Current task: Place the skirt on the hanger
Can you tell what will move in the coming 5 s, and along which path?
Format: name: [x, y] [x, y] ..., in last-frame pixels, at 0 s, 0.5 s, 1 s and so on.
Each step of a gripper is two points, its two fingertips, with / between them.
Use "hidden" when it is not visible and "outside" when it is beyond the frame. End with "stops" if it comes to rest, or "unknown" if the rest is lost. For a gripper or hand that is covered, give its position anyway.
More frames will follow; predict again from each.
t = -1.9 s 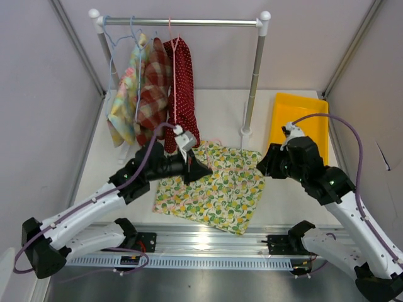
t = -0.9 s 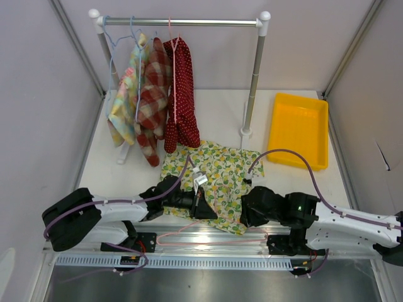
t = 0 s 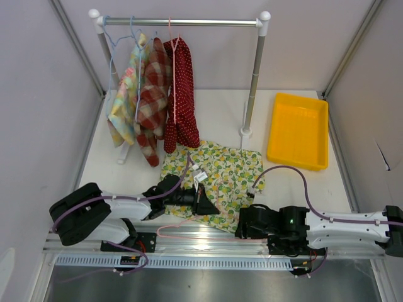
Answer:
lemon-print skirt: [212, 187] [212, 187] [212, 186] [212, 183] [215, 180] [220, 183] [222, 187] stops
pink wire hanger: [213, 223] [213, 220] [214, 216] [215, 210] [216, 202] [217, 195] [217, 189] [218, 184] [220, 181] stops
robot's left gripper: [220, 212]/[220, 212] [220, 210]/[220, 210] [220, 206]/[220, 206] [218, 198]/[218, 198] [217, 189]/[217, 189] [215, 184]/[215, 184] [214, 177]/[214, 177] [215, 171]/[215, 171] [218, 171]/[218, 171] stops
robot's right gripper: [236, 234]/[247, 234] [239, 226]/[242, 227] [243, 210]/[244, 210] [246, 200]/[246, 200] [255, 185]/[256, 185] [268, 173]/[268, 173] [270, 189]/[270, 189] [254, 197]/[270, 199] [202, 214]/[218, 208] [179, 224]/[197, 215] [186, 222]/[188, 220]

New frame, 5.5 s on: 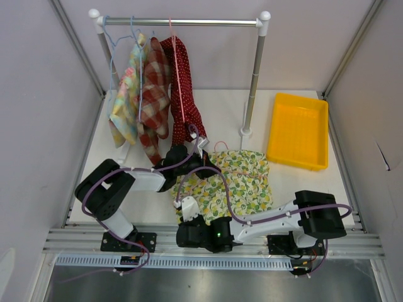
lemon-print skirt: [223, 188] [222, 190] [221, 192] [218, 196] [215, 197] [215, 190] [212, 168] [207, 137] [219, 112] [211, 96] [208, 83]
pink wire hanger: [221, 179] [220, 177] [219, 176] [217, 176] [213, 175] [207, 168] [202, 148] [200, 118] [211, 90] [203, 78] [198, 63]
robot's left gripper: [220, 170]/[220, 170] [221, 168]/[221, 168] [222, 166]/[222, 166] [221, 167]/[221, 167] [218, 168]/[218, 168] [211, 159]/[211, 159] [203, 133]/[203, 133] [205, 98]/[205, 98] [213, 71]/[213, 71] [209, 62]/[209, 62] [201, 41]/[201, 41]
robot's right gripper: [188, 230]/[188, 230] [193, 240]/[194, 240] [195, 239]/[196, 238] [193, 234]/[206, 222] [216, 199]/[231, 192] [241, 177]/[257, 175] [257, 150]/[272, 153] [254, 134]/[268, 137] [254, 129]/[268, 133] stops

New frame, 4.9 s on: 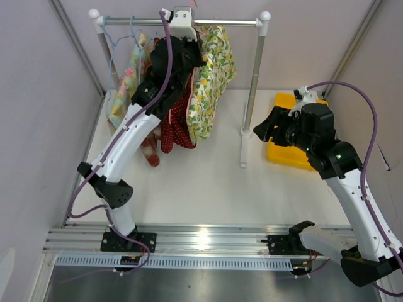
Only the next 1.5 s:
lemon-print skirt: [208, 82] [208, 89] stops
pink wire hanger: [198, 62] [199, 69] [202, 72] [208, 72]
robot's left gripper: [201, 41]/[201, 41] [208, 55]/[209, 55] [191, 59]/[211, 62] [159, 116]/[181, 123]
robot's right gripper: [255, 129]/[269, 131] [255, 129]/[269, 132] [253, 131]/[269, 134] [255, 140]/[276, 142]

